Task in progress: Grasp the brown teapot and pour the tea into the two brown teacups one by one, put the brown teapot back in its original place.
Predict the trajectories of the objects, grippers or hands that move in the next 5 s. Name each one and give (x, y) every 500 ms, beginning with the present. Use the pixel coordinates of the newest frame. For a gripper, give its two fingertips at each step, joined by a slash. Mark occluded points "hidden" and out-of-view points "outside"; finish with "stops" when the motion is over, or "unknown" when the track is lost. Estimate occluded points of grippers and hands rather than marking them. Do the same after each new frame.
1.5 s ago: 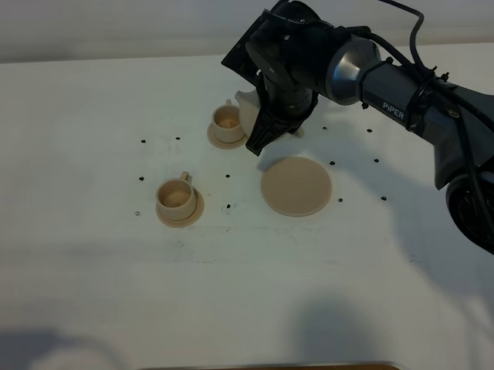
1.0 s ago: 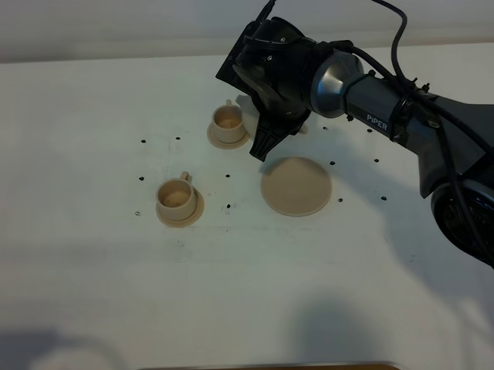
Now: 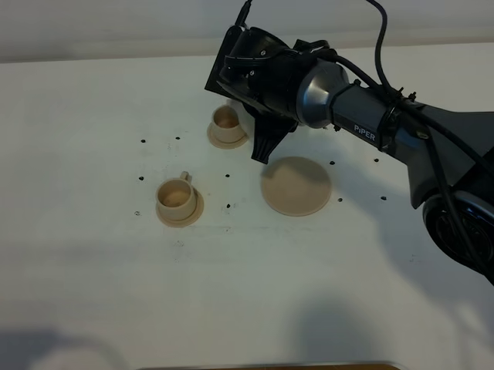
brown teapot: (266, 115) (265, 112) (264, 109) (263, 106) (262, 102) (261, 99) (263, 99) (261, 100) stops
black robot gripper: (291, 123)/(296, 116) (291, 119)/(295, 111) (291, 114)/(294, 107) (291, 109)/(293, 101) (290, 102)/(292, 95) (290, 97)/(291, 89) (291, 96)/(292, 88) (289, 96)/(289, 89) (289, 96)/(289, 88) (289, 92)/(288, 85) (288, 90)/(287, 82)

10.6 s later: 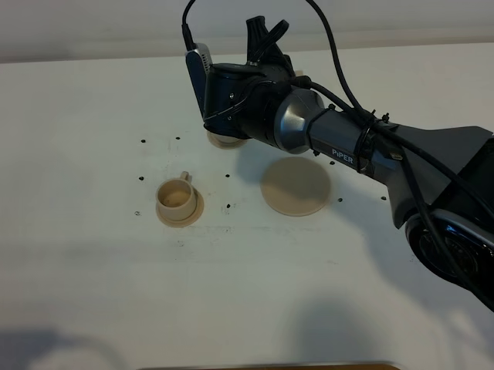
brown teapot: (259, 95) (257, 104) (263, 98) (259, 115) (264, 126) (271, 125) (274, 130) (268, 172) (254, 178) (235, 175) (223, 173)
black robot gripper: (289, 83)/(286, 76) (286, 98)/(286, 91) (288, 107)/(293, 99) (284, 131)/(289, 124) (287, 141)/(293, 133) (294, 139)/(300, 132) (299, 144)/(304, 136) (292, 186)/(298, 178) (281, 187)/(286, 178) (264, 176)/(267, 167) (253, 171)/(254, 162)

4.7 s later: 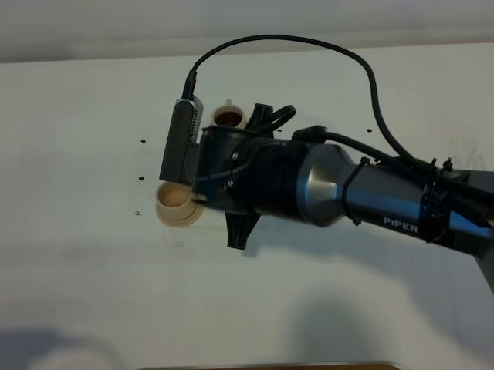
brown teapot: (225, 176) (221, 171) (215, 167) (211, 167) (212, 164) (208, 163) (203, 162) (201, 162) (202, 162) stops
black robot gripper: (255, 173)/(256, 164) (251, 169)/(252, 160) (247, 165)/(246, 156) (245, 164)/(243, 155) (247, 163)/(245, 154) (244, 161)/(241, 152) (239, 160)/(234, 151) (236, 157)/(231, 149) (236, 155)/(230, 147) (237, 153)/(231, 145) (238, 151)/(232, 143)

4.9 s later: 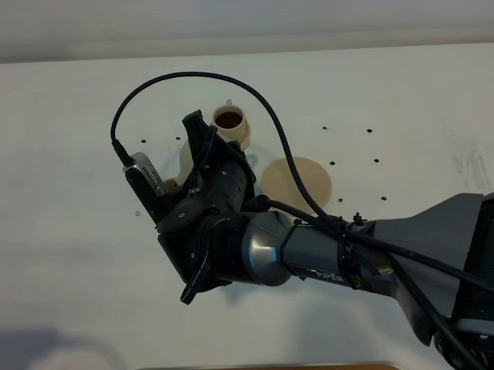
brown teapot: (205, 161) (206, 160) (203, 159) (201, 158) (199, 158) (198, 159) (199, 159) (202, 159) (204, 160) (201, 158) (196, 156)
black robot gripper: (238, 152)/(232, 143) (238, 149)/(232, 142) (234, 147)/(228, 140) (231, 146)/(225, 138) (230, 145)/(223, 138) (229, 146)/(222, 139) (230, 146)/(223, 139) (233, 148)/(226, 141) (235, 148)/(228, 141) (233, 146)/(225, 139) (230, 144)/(222, 137)

